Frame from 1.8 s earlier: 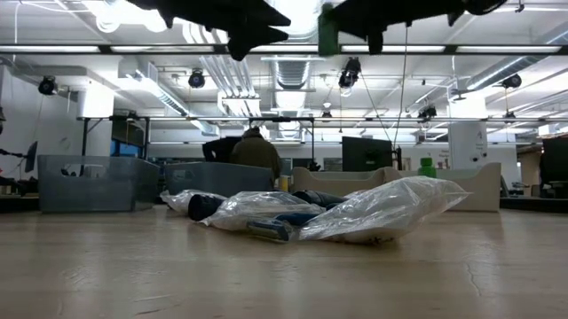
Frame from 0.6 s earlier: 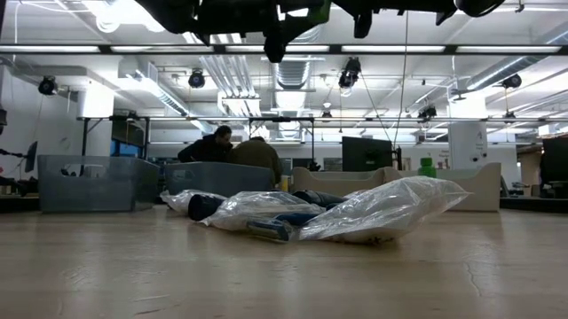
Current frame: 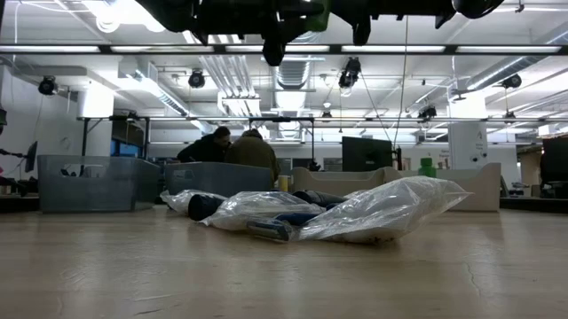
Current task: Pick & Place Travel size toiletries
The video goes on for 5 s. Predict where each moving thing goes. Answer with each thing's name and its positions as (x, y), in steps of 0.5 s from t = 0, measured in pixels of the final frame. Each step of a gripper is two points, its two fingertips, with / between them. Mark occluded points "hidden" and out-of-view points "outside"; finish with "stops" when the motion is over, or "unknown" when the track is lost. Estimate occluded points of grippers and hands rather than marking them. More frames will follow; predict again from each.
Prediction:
green travel bottle: (319, 7) (305, 41) (310, 45) (321, 46) (325, 47) (326, 46) (332, 51) (346, 57) (356, 65) (381, 88) (415, 113)
robot's left gripper: (316, 22)/(316, 12) (293, 55)/(292, 46) (301, 61)/(301, 52) (305, 55)/(305, 47) (310, 57)/(310, 48) (310, 56)/(310, 47) (311, 55)/(311, 41) (294, 44)/(294, 31) (302, 47)/(305, 33) (238, 56)/(243, 42) (220, 55)/(224, 40)
robot's right gripper: outside/(318, 3) (324, 17)/(323, 43) (327, 21)/(325, 47) (329, 26)/(327, 48) (329, 30)/(327, 47) (329, 36)/(328, 45) (332, 38)/(331, 48) (347, 41)/(347, 51) (357, 53)/(357, 62) (374, 78)/(377, 86) (416, 104)/(421, 110)

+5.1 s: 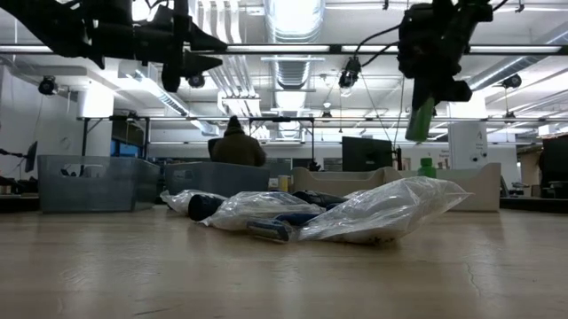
green travel bottle: (422, 118) (404, 144) (403, 160) (408, 173) (411, 180) stops
robot's right gripper: (415, 109)/(420, 115) (397, 139)/(403, 142) (396, 154)/(402, 155) (402, 167)/(408, 168) (404, 176)/(411, 177) (395, 166)/(405, 169) (387, 140)/(400, 144) (397, 100)/(408, 106) (418, 102)/(421, 103) (432, 120)/(432, 120) (430, 139)/(430, 139)

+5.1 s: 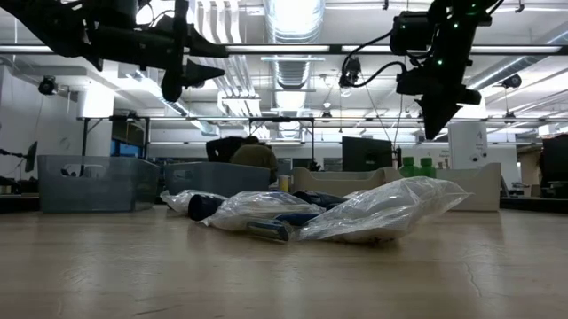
clear bag of white cotton: (375, 206) (375, 206) (375, 206) (375, 206) (375, 206) (376, 207) (378, 207) (380, 197) (377, 165) (367, 131) (350, 112)
robot's left gripper: (222, 66)/(225, 50) (222, 69)/(225, 53) (223, 55)/(221, 42) (192, 62)/(190, 59) (152, 76)/(151, 74) (149, 88)/(148, 86) stops
robot's right gripper: (430, 140)/(430, 140) (401, 106)/(401, 106) (393, 55)/(393, 55) (410, 63)/(412, 79) (403, 130)/(396, 138) (387, 196)/(377, 194) (385, 218)/(373, 214) (386, 202)/(385, 201) (377, 158)/(377, 158) (366, 122)/(366, 122) (352, 111)/(352, 111)

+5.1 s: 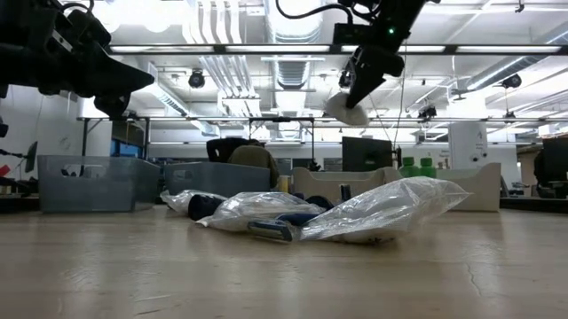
clear bag of white cotton: (346, 109) (329, 118) (319, 130) (318, 148) (316, 166) (314, 175) (315, 184) hidden hidden hidden hidden
robot's right gripper: (349, 108)/(349, 107) (342, 104)/(342, 104) (313, 132)/(313, 132) (319, 161)/(319, 161) (316, 178)/(316, 178) (316, 177)/(316, 177) (309, 179)/(308, 178) (309, 180)/(308, 175) (312, 153)/(311, 148) (320, 106)/(318, 109) (348, 65)/(338, 73)

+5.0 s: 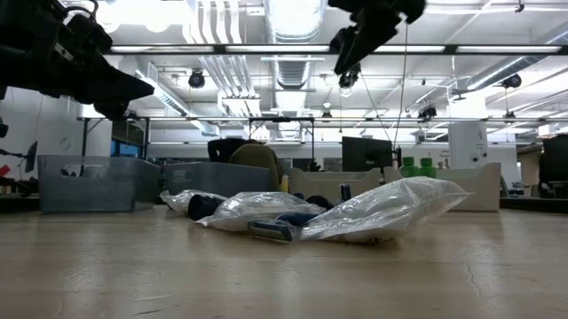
clear bag labelled Vanity Pack: (386, 212) (386, 212) (386, 212) (386, 212) (385, 215) (387, 213) (395, 160) (389, 85) (368, 37) (343, 72) (323, 92)
blue disposable razor: (354, 210) (354, 210) (354, 210) (354, 210) (354, 210) (355, 210) (364, 215) (370, 217) stops
robot's right gripper: (348, 65)/(338, 73) (414, 39)/(375, 55) (443, 7)/(377, 34) (464, 56)/(381, 77) (441, 181)/(379, 181) (419, 200)/(390, 199) (406, 159)/(406, 159) (392, 44)/(392, 44) (373, 22)/(373, 22) (345, 60)/(345, 60) (322, 84)/(322, 84)

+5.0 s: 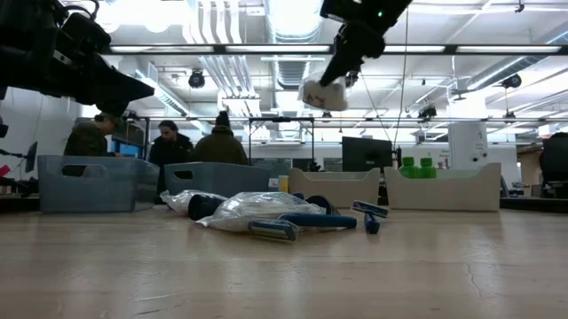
clear bag labelled Vanity Pack: (323, 92) (329, 108) (335, 123) (332, 152) (327, 180) (330, 188) (327, 185) stops
robot's right gripper: (322, 84)/(322, 84) (332, 100)/(332, 100) (333, 117)/(333, 117) (329, 145)/(329, 145) (321, 175)/(321, 175) (320, 188)/(319, 187) (326, 181)/(322, 177) (322, 145)/(327, 150) (321, 169)/(330, 175) (319, 185)/(322, 187) (323, 181)/(323, 181)

